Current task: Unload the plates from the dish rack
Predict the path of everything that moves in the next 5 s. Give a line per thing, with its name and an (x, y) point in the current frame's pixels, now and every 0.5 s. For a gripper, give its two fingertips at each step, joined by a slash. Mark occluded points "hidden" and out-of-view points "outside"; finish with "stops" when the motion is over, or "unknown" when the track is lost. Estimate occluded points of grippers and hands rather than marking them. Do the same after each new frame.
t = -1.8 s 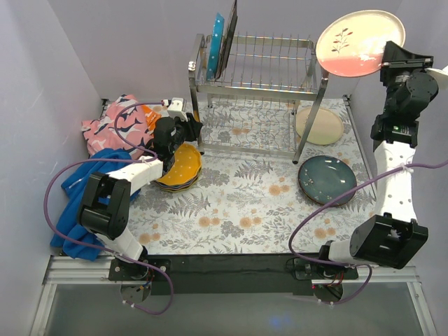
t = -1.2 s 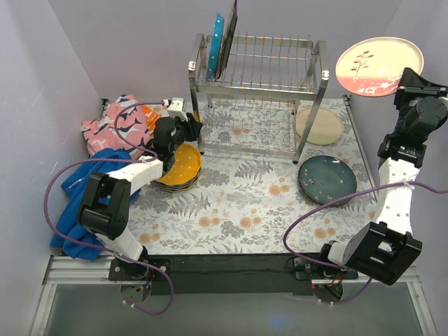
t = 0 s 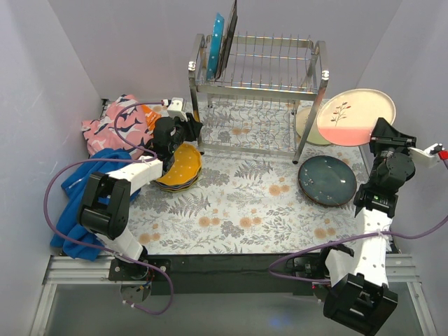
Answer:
cream and pink round plate: (356, 118) (349, 132) (342, 139) (339, 130) (331, 127) (325, 125) stops
robot's left gripper: (195, 123)/(200, 123) (195, 123)/(200, 123) (195, 123)/(200, 124) (195, 123)/(200, 124) (194, 124)/(200, 125) (194, 124)/(200, 125) (194, 124)/(200, 125) (194, 124)/(200, 125) (194, 124)/(200, 125) (188, 129)/(201, 130) (182, 117)/(195, 117)
robot's right gripper: (383, 119)/(383, 120) (374, 134)/(374, 136) (365, 142)/(365, 144) (361, 131)/(361, 133) (346, 130)/(346, 132) (346, 116)/(347, 121) (343, 128)/(345, 134) (343, 127)/(347, 136) (342, 127)/(346, 133) (352, 93)/(361, 104) (341, 117)/(351, 127)

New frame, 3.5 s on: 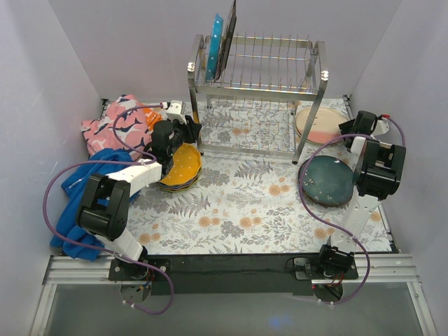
robot's left gripper: (194, 124)/(200, 125) (194, 124)/(200, 125) (189, 129)/(201, 129) (182, 118)/(196, 118) (177, 81)/(192, 83) (197, 60)/(210, 65) (215, 49)/(228, 54) (226, 54)/(240, 60) (228, 53)/(240, 58) (227, 54)/(235, 57) (228, 54)/(235, 57)
robot's right gripper: (343, 126)/(347, 135) (343, 127)/(346, 133) (352, 93)/(361, 104) (341, 116)/(351, 126) (335, 123)/(347, 131) (309, 136)/(323, 136) (296, 133)/(309, 130) (295, 124)/(309, 120) (295, 124)/(311, 119) (291, 129)/(301, 124) (291, 126)/(291, 126)

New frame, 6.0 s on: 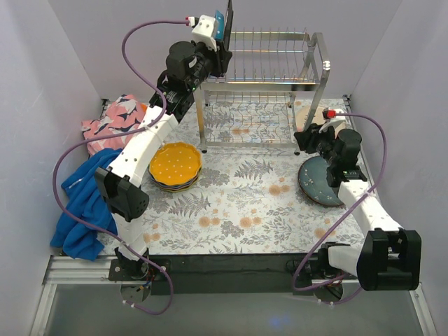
robot's left gripper: (226, 51)/(233, 53) (227, 53)/(233, 55) (227, 54)/(233, 56) (228, 55)/(233, 57) (228, 54)/(233, 56) (228, 54)/(233, 56) (228, 50)/(233, 52) (243, 31)/(245, 32) (209, 40)/(227, 46) (171, 103)/(190, 101) (184, 115)/(200, 115)
robot's right gripper: (295, 133)/(303, 131) (299, 124)/(312, 120) (296, 126)/(304, 121) (294, 126)/(300, 121) (300, 121)/(300, 121) (298, 126)/(298, 126) (286, 121)/(289, 119) (283, 90)/(288, 89) (260, 48)/(271, 50) (221, 38)/(239, 43) (222, 54)/(240, 57)

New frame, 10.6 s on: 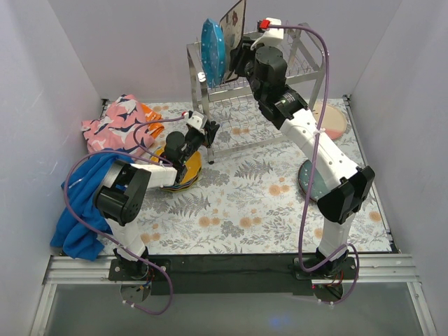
square floral plate: (232, 41) (233, 40) (233, 40) (234, 40) (234, 40) (234, 39) (233, 38) (237, 33) (249, 30) (284, 26) (299, 36)
robot's right gripper: (231, 52)/(243, 53) (230, 51)/(241, 53) (231, 38)/(251, 42) (229, 47)/(247, 49) (232, 56)/(240, 56) (241, 53)/(241, 53) (244, 48)/(244, 48) (246, 40)/(246, 40) (256, 37)/(256, 37) (295, 35)/(295, 35) (307, 49)/(307, 49)

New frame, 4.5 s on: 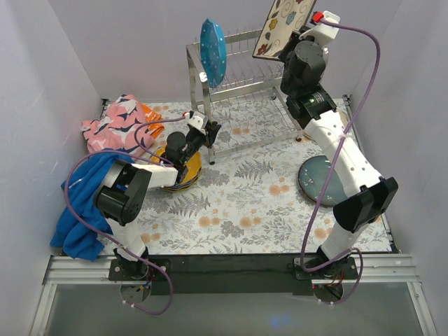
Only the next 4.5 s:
square floral plate: (285, 26) (299, 36) (311, 34) (301, 88) (285, 138) (268, 182) (259, 195) (256, 201) stops
robot's right gripper: (295, 35)/(295, 35) (307, 49)/(307, 49) (323, 52)/(323, 52) (316, 106)/(316, 106) (305, 150)/(305, 150) (286, 188)/(286, 188) (275, 199)/(277, 200) (283, 189)/(292, 194) (268, 106)/(279, 109) (216, 46)/(238, 44)

